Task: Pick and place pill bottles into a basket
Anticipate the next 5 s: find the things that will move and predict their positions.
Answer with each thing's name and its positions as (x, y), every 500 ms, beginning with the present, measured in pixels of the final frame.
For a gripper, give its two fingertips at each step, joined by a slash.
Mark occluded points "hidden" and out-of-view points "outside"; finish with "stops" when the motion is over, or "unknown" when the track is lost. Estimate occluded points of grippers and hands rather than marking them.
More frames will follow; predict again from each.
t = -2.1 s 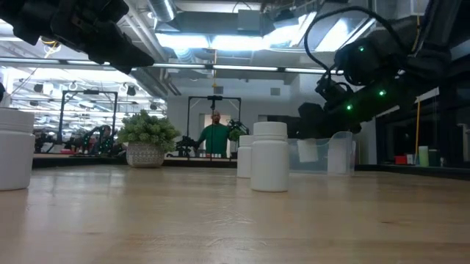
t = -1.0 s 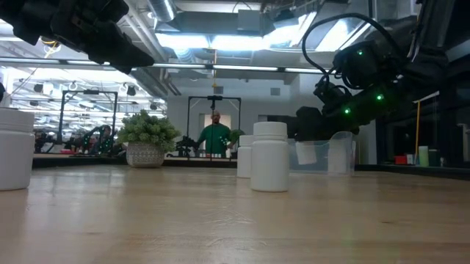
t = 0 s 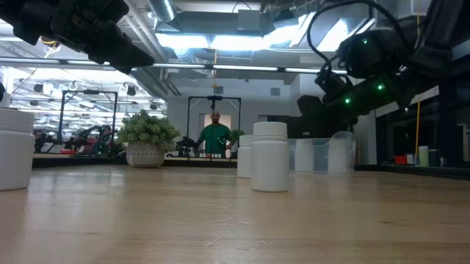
robot's left gripper: (152, 62)/(152, 61) (152, 62)/(152, 61) (152, 62)/(152, 62) (149, 59)/(149, 59) (133, 54)/(133, 54) outside outside outside outside outside outside
robot's right gripper: (293, 127)/(303, 127) (289, 95)/(295, 97) (302, 76)/(302, 76) (316, 69)/(316, 69) (323, 68)/(323, 68) (325, 72)/(325, 72) (326, 75)/(326, 75) (327, 78)/(327, 79) (329, 84)/(329, 85) stops

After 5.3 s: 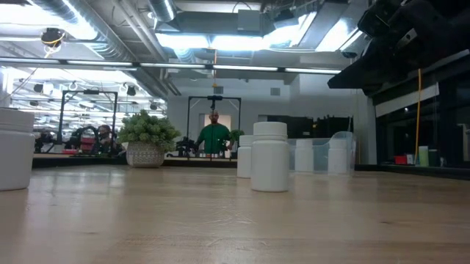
white pill bottle: (7, 150) (10, 150) (16, 150) (20, 149) (21, 148) (27, 131) (41, 89) (88, 50) (126, 34) (153, 54) (171, 66)
robot's left gripper: outside outside (14, 169)/(4, 178) (36, 171)/(35, 181) (29, 175)/(26, 182) (32, 171)/(31, 177) (50, 123)/(47, 120) (102, 75)/(99, 70) (133, 59)/(131, 54) (163, 85)/(159, 80) (175, 92)/(172, 89)
robot's right gripper: (329, 84)/(329, 85) (332, 90)/(332, 90) (332, 90)/(332, 90) (332, 90)/(332, 90) (332, 90)/(332, 91) (332, 90)/(332, 90) (332, 89)/(331, 90) (332, 89)/(331, 90) (325, 83)/(325, 83) (318, 86)/(318, 87) (303, 66)/(303, 66)

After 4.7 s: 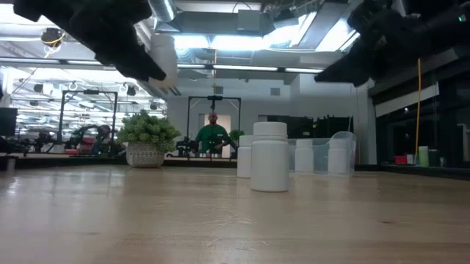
white pill bottle: (163, 62) (177, 69) (189, 80) (205, 84) (208, 82) (208, 82) (208, 81) (209, 81) (209, 81) (211, 84) (223, 68)
robot's left gripper: (167, 82)/(164, 77) (179, 98)/(176, 95) (193, 98)/(189, 96) (209, 98)/(206, 98) (210, 98)/(206, 98) (210, 98)/(206, 98) (210, 98)/(206, 98) (211, 97)/(207, 97) (211, 96)/(207, 96) (211, 97)/(207, 96) (191, 68)/(184, 65)
robot's right gripper: (315, 79)/(315, 79) (297, 52)/(296, 52) (267, 61)/(267, 65) (240, 56)/(243, 64) (225, 63)/(228, 70) (215, 56)/(219, 65) (208, 67)/(212, 73) (204, 68)/(207, 74) (204, 67)/(206, 72) (205, 69)/(207, 73) (216, 58)/(217, 62)

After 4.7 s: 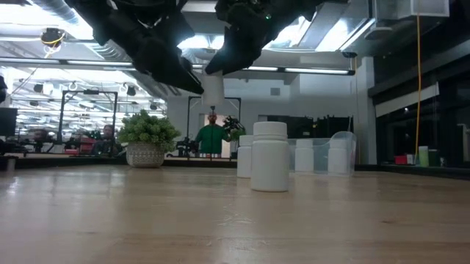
white pill bottle: (212, 85) (232, 58) (269, 56) (280, 66) (283, 78) (279, 105) (284, 125) (286, 140) (286, 151) (285, 155) (286, 155)
robot's left gripper: (207, 93)/(202, 92) (178, 56)/(172, 52) (150, 41)/(149, 40) (149, 48)/(149, 47) (149, 48)/(149, 48) (151, 54)/(151, 54) (154, 68)/(154, 68) stops
robot's right gripper: (208, 72)/(210, 76) (228, 44)/(229, 49) (266, 42)/(267, 48) (279, 59)/(281, 63) (278, 65)/(281, 69) (274, 96)/(278, 99) (278, 114)/(282, 116) (275, 131)/(279, 133) (276, 144)/(281, 144) stops

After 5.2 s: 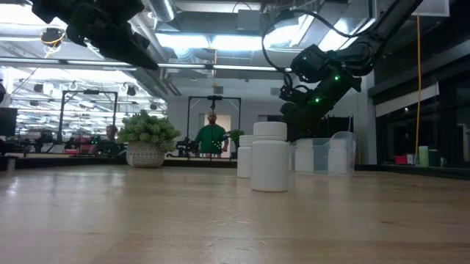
robot's left gripper: (156, 68)/(155, 68) (156, 68)/(155, 68) (155, 68)/(155, 68) (156, 68)/(155, 68) (157, 38)/(157, 38) (153, 33)/(153, 33) (145, 24)/(145, 24) (139, 19)/(139, 18) stops
robot's right gripper: (276, 145)/(282, 145) (275, 141)/(281, 140) (278, 111)/(283, 110) (319, 50)/(319, 51) (366, 69)/(366, 69) (424, 63)/(424, 63) outside outside outside outside outside

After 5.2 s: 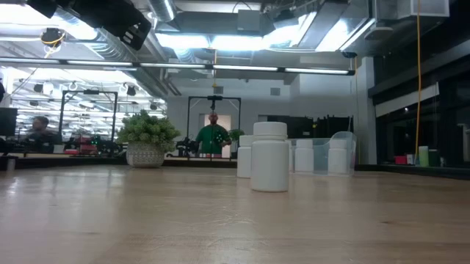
white pill bottle: hidden hidden hidden hidden hidden (438, 54) (366, 71) (331, 78) (325, 83) (328, 99) (330, 114)
robot's right gripper: outside outside outside outside outside (448, 21)/(435, 40) (367, 50)/(366, 58) (326, 68)/(327, 73) (321, 70)/(322, 75) (325, 80)/(325, 84) (328, 111)/(329, 113)

